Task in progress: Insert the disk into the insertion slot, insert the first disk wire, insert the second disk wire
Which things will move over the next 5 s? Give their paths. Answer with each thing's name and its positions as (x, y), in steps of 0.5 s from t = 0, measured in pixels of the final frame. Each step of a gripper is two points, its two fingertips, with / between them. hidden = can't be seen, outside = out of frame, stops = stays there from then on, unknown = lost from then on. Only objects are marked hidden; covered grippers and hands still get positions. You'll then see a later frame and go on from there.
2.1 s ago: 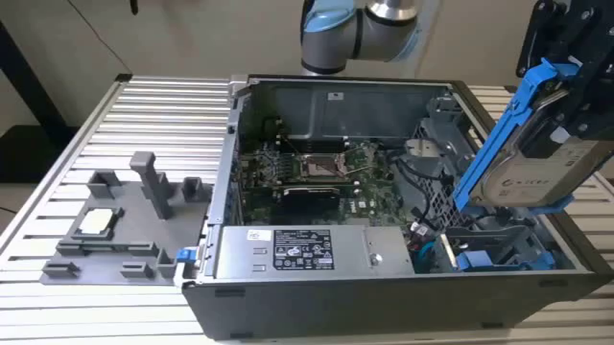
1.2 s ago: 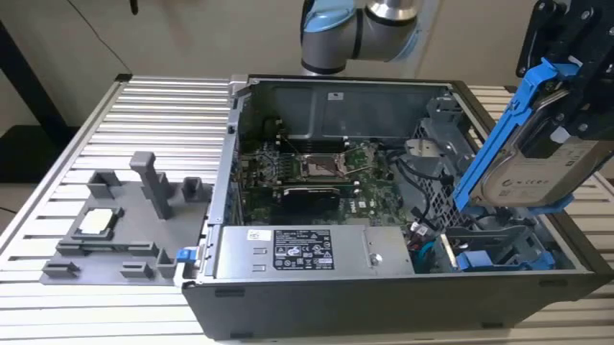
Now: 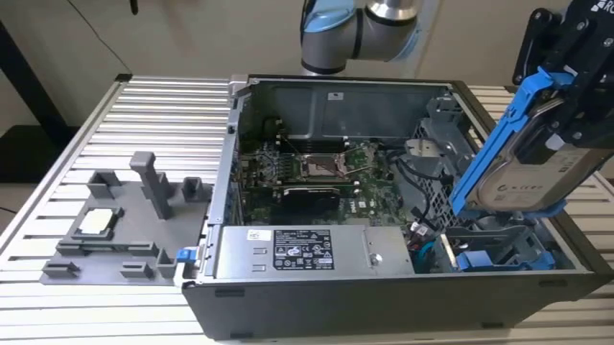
hard disk in blue caddy: (543, 149) (546, 156) (549, 163) (552, 172) (550, 179) (547, 186) (544, 190) (541, 192) (538, 194) (534, 196) (532, 199)
gripper: (514, 142)/(528, 160) (515, 149)/(530, 166) (521, 153)/(536, 171) (522, 161)/(538, 179) (520, 168)/(535, 187) (518, 174)/(533, 192) (517, 179)/(531, 197) (514, 182)/(528, 200) (509, 182)/(523, 200) (507, 184)/(520, 202) (506, 187)/(518, 205)

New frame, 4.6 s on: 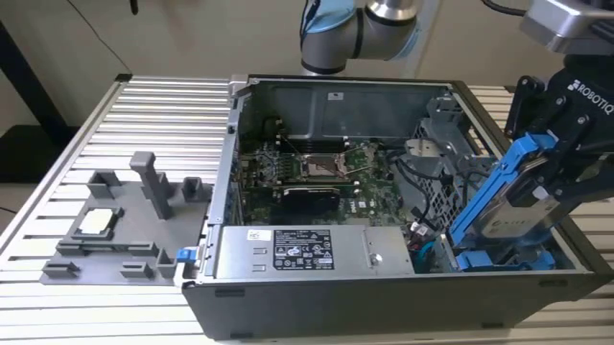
hard disk in blue caddy: (533, 196) (531, 199) (528, 202) (524, 207) (519, 212) (514, 217) (510, 221) (507, 224) (507, 224) (507, 224) (499, 233)
gripper: (507, 185)/(520, 202) (506, 188)/(518, 205) (503, 191)/(515, 208) (500, 195)/(511, 213) (496, 201)/(507, 218) (491, 206)/(502, 223) (487, 211)/(498, 228) (485, 213)/(495, 230) (485, 214)/(495, 231) (485, 214)/(495, 231) (483, 208)/(499, 236)

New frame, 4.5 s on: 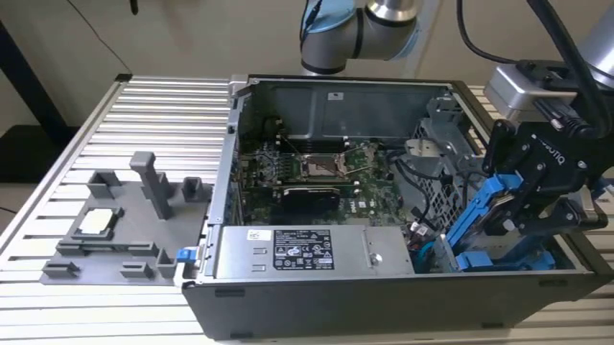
hard disk in blue caddy: (507, 224) (499, 233) (491, 242) (483, 251) (477, 259) stops
gripper: (485, 214)/(495, 231) (483, 208)/(499, 236) (485, 206)/(501, 233) (494, 194)/(512, 222) (498, 191)/(517, 219) (510, 189)/(529, 217) (518, 183)/(537, 211) (521, 183)/(541, 210) (529, 182)/(550, 210) stops

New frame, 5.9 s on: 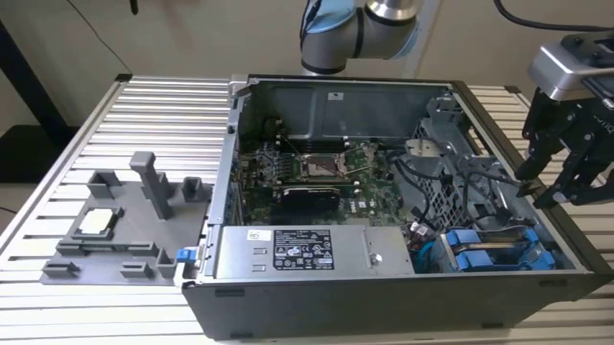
gripper: (525, 176)/(543, 202) (524, 177)/(542, 203) (524, 177)/(543, 203) (525, 177)/(543, 203) (529, 185)/(537, 196) (530, 187)/(535, 194) (531, 187)/(535, 194) (526, 189)/(531, 196) (523, 193)/(528, 199) (523, 198)/(527, 205) (522, 206)/(526, 213)

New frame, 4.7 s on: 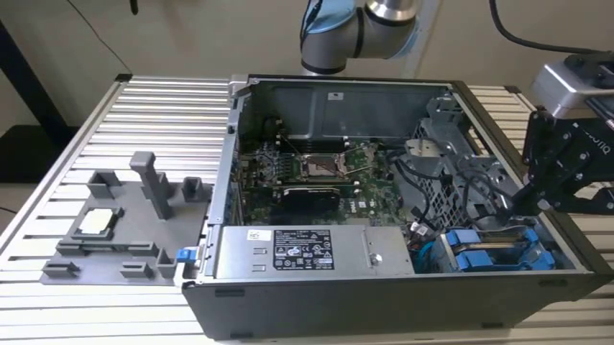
gripper: (523, 202)/(528, 208) (520, 208)/(524, 214) (517, 212)/(521, 219) (516, 215)/(520, 222) (516, 217)/(520, 223) (516, 217)/(520, 224) (515, 219)/(519, 226) stops

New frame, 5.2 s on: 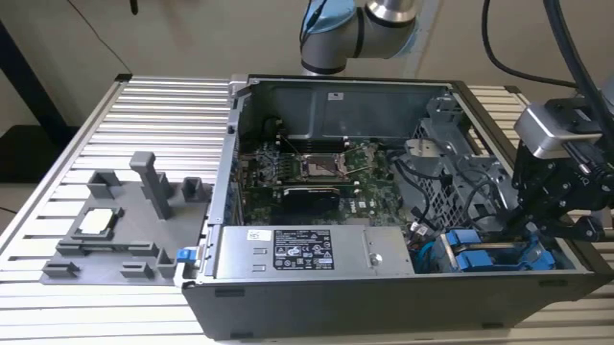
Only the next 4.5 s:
gripper: (514, 223)/(518, 230) (514, 223)/(518, 230) (513, 225)/(517, 231) (513, 225)/(517, 232) (512, 225)/(516, 232) (512, 226)/(516, 233) (511, 226)/(516, 234) (514, 219)/(522, 231) (524, 207)/(532, 220) (532, 198)/(541, 211)

